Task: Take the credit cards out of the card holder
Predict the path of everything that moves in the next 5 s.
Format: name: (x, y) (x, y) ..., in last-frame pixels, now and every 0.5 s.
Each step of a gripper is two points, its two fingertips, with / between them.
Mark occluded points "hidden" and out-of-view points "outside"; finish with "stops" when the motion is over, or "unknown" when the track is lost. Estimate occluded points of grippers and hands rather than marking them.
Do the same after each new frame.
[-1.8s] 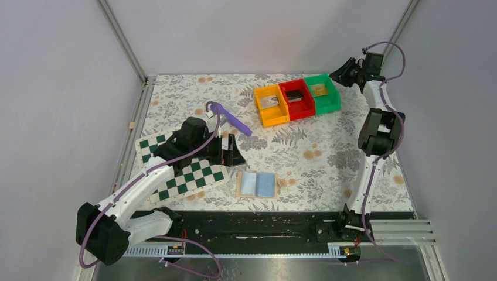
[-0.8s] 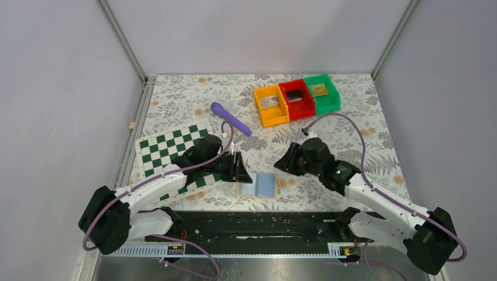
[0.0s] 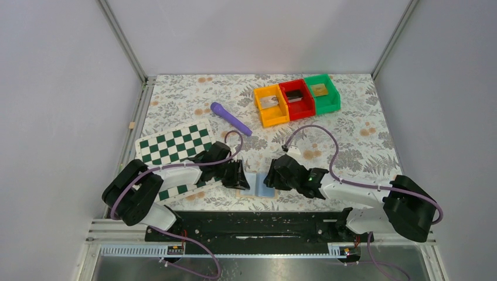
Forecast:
tan card holder with blue sleeves: (257, 185) (257, 185) (257, 184) (256, 184) (254, 184) (248, 184) (249, 184) (255, 185) (265, 186) stops
robot's right gripper: (264, 181)/(274, 182) (264, 184)/(274, 185) (260, 183)/(269, 185) (255, 180)/(261, 181) (253, 182)/(255, 183) (253, 183)/(254, 184) (251, 182)/(253, 182) (257, 183)/(257, 183) (271, 185)/(271, 185) (265, 183)/(267, 183) (260, 184)/(265, 184)

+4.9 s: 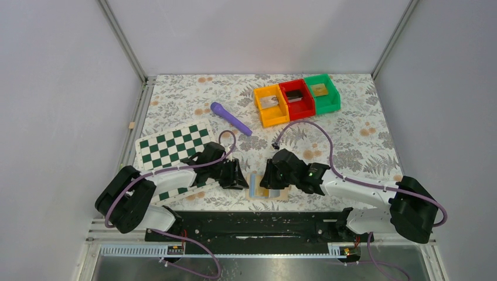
gold credit card: (264, 186) (264, 186) (262, 186) (262, 186) (262, 186) (260, 185) (264, 185) (271, 186) (280, 177) (285, 172) (285, 170)
robot's left gripper: (244, 188)/(248, 187) (251, 185)/(255, 185) (254, 187)/(256, 187) (254, 188)/(256, 187) (254, 189)/(254, 189) (254, 189)/(254, 189) (253, 190)/(253, 190) (253, 189)/(253, 189) (251, 188)/(253, 188) (266, 176)/(273, 175) (278, 176)/(282, 174)
robot's right gripper: (260, 184)/(264, 184) (263, 183)/(268, 183) (265, 182)/(269, 183) (264, 182)/(269, 183) (264, 183)/(267, 183) (263, 183)/(264, 183) (267, 183)/(267, 183) (275, 184)/(275, 184) (285, 176)/(285, 176) (292, 171)/(292, 171) (289, 170)/(289, 170)

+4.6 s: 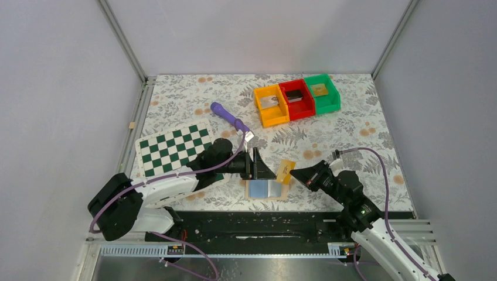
gold credit card: (286, 172) (285, 170) (284, 171) (273, 177) (262, 186) (259, 193) (258, 196) (257, 197) (258, 197) (259, 186) (264, 162)
robot's left gripper: (269, 177)/(276, 176) (279, 176)/(282, 174) (280, 178)/(280, 178) (271, 184)/(271, 184) (256, 194)/(256, 194) (252, 202)/(252, 202) (250, 203)/(250, 203) (250, 205)/(250, 205) (250, 204)/(250, 204) (249, 201)/(253, 202) (238, 188)/(251, 195)
robot's right gripper: (291, 171)/(291, 171) (289, 170)/(289, 170) (290, 170)/(290, 171) (292, 170)/(296, 171) (281, 172)/(286, 171) (271, 183)/(275, 181) (269, 186)/(272, 185) (265, 188)/(266, 188) (267, 192)/(267, 192) (267, 189)/(267, 189) (276, 161)/(276, 161)

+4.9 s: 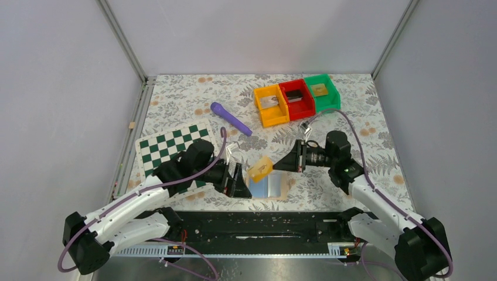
gold credit card: (261, 168) (289, 113) (319, 95) (324, 88) (324, 87) (323, 85) (319, 86) (319, 86) (320, 88) stops
robot's left gripper: (240, 189)/(252, 196) (230, 185)/(245, 194) (227, 182)/(243, 193) (227, 181)/(242, 192) (227, 182)/(243, 193) (227, 183)/(243, 193) (227, 183)/(243, 194) (227, 183)/(243, 194) (227, 183)/(243, 193) (227, 183)/(243, 193) (210, 164)/(229, 175)
robot's right gripper: (273, 166)/(273, 166) (301, 114)/(301, 114) (328, 95)/(328, 95) (332, 89)/(332, 89) (332, 87)/(332, 87) (330, 85)/(330, 85) (327, 85)/(327, 85) (326, 83)/(327, 84) (327, 81)/(331, 84) (329, 80)/(332, 83) (330, 81)/(339, 85)

